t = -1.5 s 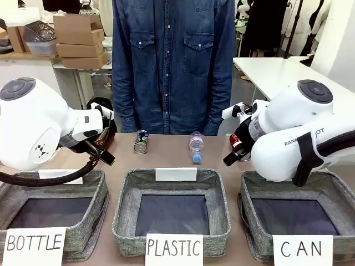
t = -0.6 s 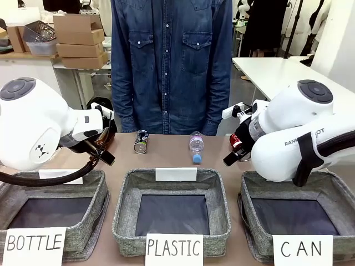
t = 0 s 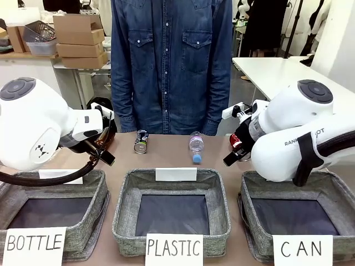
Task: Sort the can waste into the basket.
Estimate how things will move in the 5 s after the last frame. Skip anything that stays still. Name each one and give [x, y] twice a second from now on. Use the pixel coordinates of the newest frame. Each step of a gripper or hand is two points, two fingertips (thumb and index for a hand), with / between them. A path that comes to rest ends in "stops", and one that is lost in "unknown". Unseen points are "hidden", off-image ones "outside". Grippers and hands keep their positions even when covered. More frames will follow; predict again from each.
brown glass bottle: [103, 142] [103, 142] [103, 142] [103, 142] [103, 142] [103, 142] [103, 142] [111, 133] [121, 121] [160, 14] [157, 12]
hand on the left: outside outside outside outside outside outside [114, 115]/[103, 119] [121, 115]/[110, 121] [131, 115]/[118, 124] [149, 16]/[155, 15] [146, 16]/[152, 13]
robot's left gripper: [111, 163]/[92, 152] [91, 141]/[70, 126] [62, 101]/[37, 79] [69, 113]/[50, 98] [39, 80]/[40, 97] [15, 52]/[15, 82] [17, 52]/[18, 84] [14, 52]/[16, 84] [85, 77]/[72, 98] [32, 51]/[22, 78] [22, 58]/[14, 86]
robot's right gripper: [243, 150]/[226, 162] [257, 123]/[237, 136] [294, 83]/[268, 99] [276, 98]/[256, 103] [295, 98]/[302, 71] [333, 88]/[350, 51] [324, 92]/[342, 54] stops

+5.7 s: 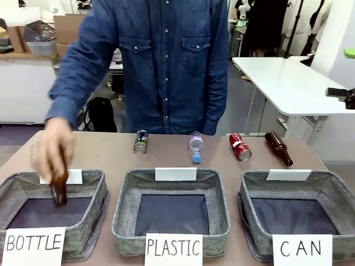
brown glass bottle: [57, 176] [48, 204] [44, 209] [38, 211] [38, 212] stops
small plastic bottle with blue cap: [196, 146] [196, 146] [196, 146] [196, 146] [196, 146] [196, 146] [196, 146] [197, 147] [188, 90] [181, 40] [180, 47]
black Pepsi can: [141, 142] [141, 142] [141, 142] [141, 142] [141, 142] [141, 142] [141, 142] [141, 142] [141, 142] [141, 142] [136, 137]
hand on the left: [69, 163]/[60, 178] [64, 189]/[57, 207] [110, 136]/[108, 146] [131, 127]/[128, 134] outside outside outside outside outside outside outside
hand on the right: outside [199, 142]/[202, 150] outside [192, 142]/[196, 151] [191, 142]/[195, 150] [196, 141]/[200, 150] [194, 122]/[197, 131] [190, 140]/[194, 145] [192, 88]/[179, 93] [195, 39]/[170, 42] [193, 47]/[168, 52]
robot's left gripper: outside outside outside outside [92, 97]/[70, 109] [138, 118]/[117, 125] [143, 129]/[123, 131] [147, 139]/[127, 140] [148, 145]/[133, 145] [145, 145]/[136, 145] [144, 143]/[134, 143]

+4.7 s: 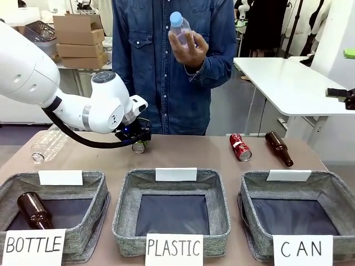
small plastic bottle with blue cap: [182, 32] [179, 58] [170, 156] [166, 217] [172, 216] stops
black Pepsi can: [140, 141] [133, 134] [67, 110] [12, 76] [27, 116] [39, 132] [63, 141] [199, 172] [275, 180] [293, 181] [293, 207]
hand on the right: [195, 33]/[170, 34] [191, 55]/[167, 64] [175, 147]/[159, 161] [161, 202]/[155, 223] [167, 146]/[168, 157] [178, 117]/[179, 123] [189, 130]/[192, 137] outside [194, 135]/[197, 142] outside outside
robot's left gripper: [141, 145]/[140, 145] [139, 140]/[129, 140] [80, 116]/[70, 117] [5, 80]/[1, 85] [6, 126]/[11, 124] [39, 144]/[43, 138] [47, 150]/[52, 142] [201, 201]/[203, 182] [267, 185]/[270, 171] [287, 190]/[288, 175] [285, 189]/[286, 168]
robot's right gripper: [327, 91]/[345, 53] [327, 91]/[345, 53] [327, 91]/[345, 53] [327, 91]/[345, 53] [327, 91]/[345, 53] [327, 91]/[345, 53] [327, 94]/[345, 56] outside outside outside outside

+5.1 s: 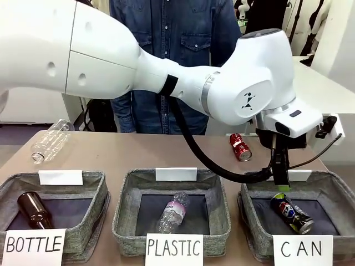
brown glass bottle: hidden hidden hidden [158, 46] [130, 75] [102, 104] [76, 186] [66, 205] [61, 207] stops
hand on the left: outside outside outside [149, 46]/[146, 64] [130, 73]/[126, 94] [112, 101]/[105, 124] [85, 181]/[66, 194] [81, 180]/[60, 188] [126, 131]/[120, 137] [131, 136]/[128, 144] [129, 141]/[125, 150]
hand on the right: outside outside outside [185, 50]/[167, 58] [194, 90]/[186, 99] [203, 130]/[205, 139] [204, 136]/[208, 145] [203, 135]/[207, 144] [199, 139]/[203, 148] [194, 137]/[198, 146] [192, 138]/[196, 147]
robot's left gripper: [285, 189]/[286, 166] [273, 186]/[272, 164] [167, 136]/[175, 127] [37, 102]/[62, 106] [1, 85]/[22, 98] [8, 86]/[28, 98] outside outside outside [10, 90]/[14, 103] [51, 120]/[50, 132]
robot's right gripper: outside outside [340, 140]/[348, 107] [291, 145]/[291, 116] [288, 145]/[288, 115] stops

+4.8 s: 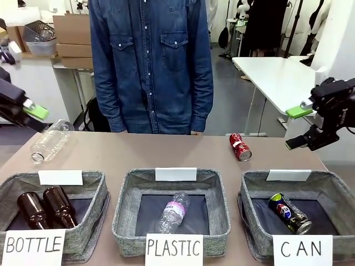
small plastic bottle with blue cap: [172, 216] [172, 216] [172, 216] [172, 216] [172, 216] [172, 216] [172, 216] [172, 216] [177, 216] [181, 217] [181, 217]
large clear plastic bottle: [52, 141] [52, 141] [52, 141] [94, 102] [137, 62] [159, 34] [150, 22] [161, 153] [163, 206] stops
dented red can: [240, 147] [240, 147] [240, 147] [240, 147] [240, 147] [240, 147] [240, 147] [240, 147] [240, 147] [246, 140] [278, 145]
hand on the left: [128, 141]/[124, 150] [130, 141]/[126, 150] [139, 133]/[133, 142] [143, 97]/[150, 108] [146, 61]/[167, 75] [145, 36]/[175, 50] [136, 28]/[170, 38] [159, 143]/[163, 153] [171, 185]/[159, 196] [165, 144]/[149, 151] [143, 127]/[133, 132]
hand on the right: [191, 138]/[195, 147] [193, 139]/[197, 148] [201, 142]/[205, 151] outside outside outside outside [204, 142]/[207, 150] [204, 142]/[207, 150] outside [193, 141]/[197, 150]
robot's right gripper: [288, 146]/[288, 115] [291, 151]/[284, 125] [296, 133]/[270, 125] [296, 134]/[269, 126] [271, 129]/[248, 126] [252, 132]/[232, 129] [248, 145]/[227, 144] [238, 147]/[235, 147] [239, 147]/[235, 147] [244, 143]/[234, 143] [281, 138]/[269, 138]

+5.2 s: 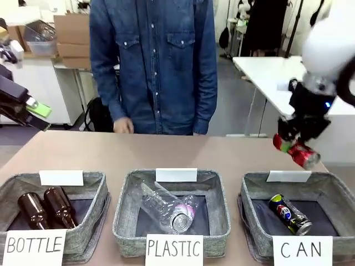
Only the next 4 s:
black Pepsi can: [290, 214] [290, 214] [288, 214] [276, 213] [272, 212] stops
dented red can: [296, 151] [318, 172] [320, 180] [311, 210] [308, 222] stops
hand on the left: [133, 132]/[127, 137] [126, 137]/[122, 146] [126, 137]/[121, 146] [131, 140]/[127, 149] [134, 141]/[130, 150] stops
robot's right gripper: [297, 150]/[285, 150] [320, 169]/[309, 172] [325, 170]/[307, 174] [327, 168]/[306, 173] [327, 167]/[304, 171] [300, 145]/[292, 125] [296, 139]/[294, 115] stops

